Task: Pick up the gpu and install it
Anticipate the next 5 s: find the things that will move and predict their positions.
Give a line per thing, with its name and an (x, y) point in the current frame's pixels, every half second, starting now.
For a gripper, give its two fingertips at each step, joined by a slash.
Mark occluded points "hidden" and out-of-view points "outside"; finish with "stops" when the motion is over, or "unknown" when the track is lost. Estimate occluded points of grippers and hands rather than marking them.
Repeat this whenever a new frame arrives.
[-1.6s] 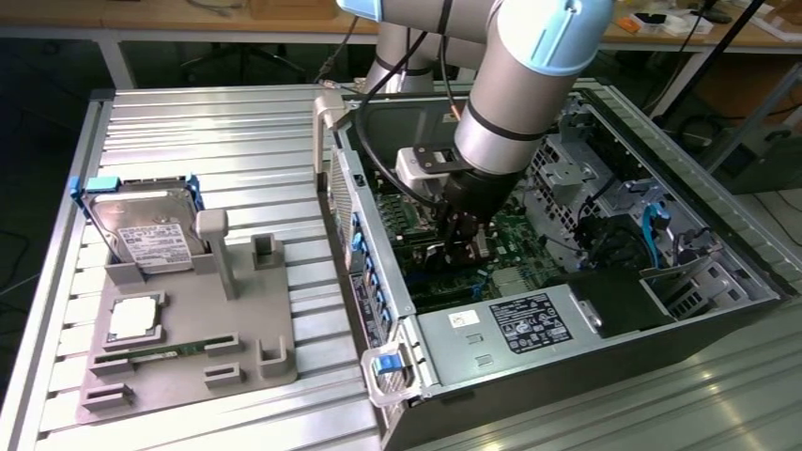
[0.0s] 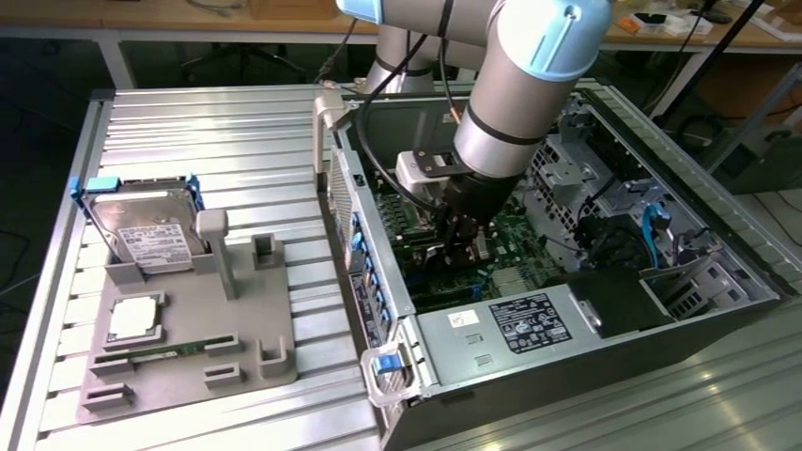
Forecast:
gripper: (434, 253)/(439, 264) (434, 253)/(439, 264) (433, 256)/(438, 267) (433, 256)/(438, 267) (433, 249)/(441, 269) (437, 236)/(446, 256) (439, 230)/(448, 250) (442, 237)/(445, 244) stops

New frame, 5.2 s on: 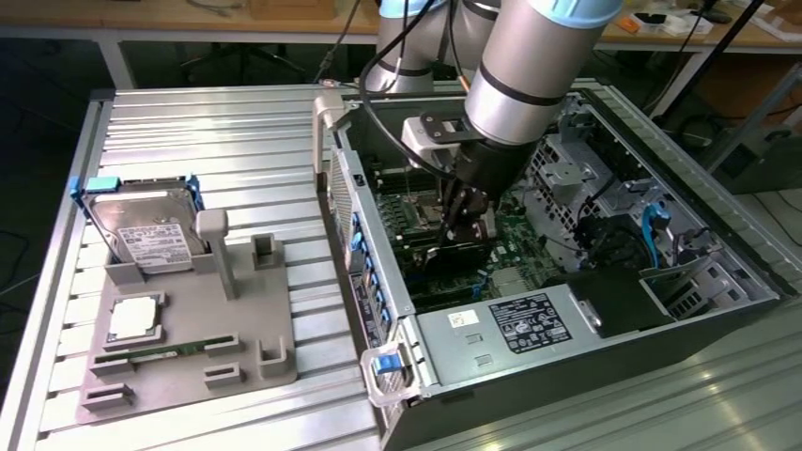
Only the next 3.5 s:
gripper: (443, 240)/(444, 240) (442, 244)/(442, 245) (442, 243)/(442, 243) (442, 234)/(442, 235) (433, 235)/(433, 235) (420, 237)/(420, 237) (396, 232)/(396, 232) (383, 236)/(383, 236)

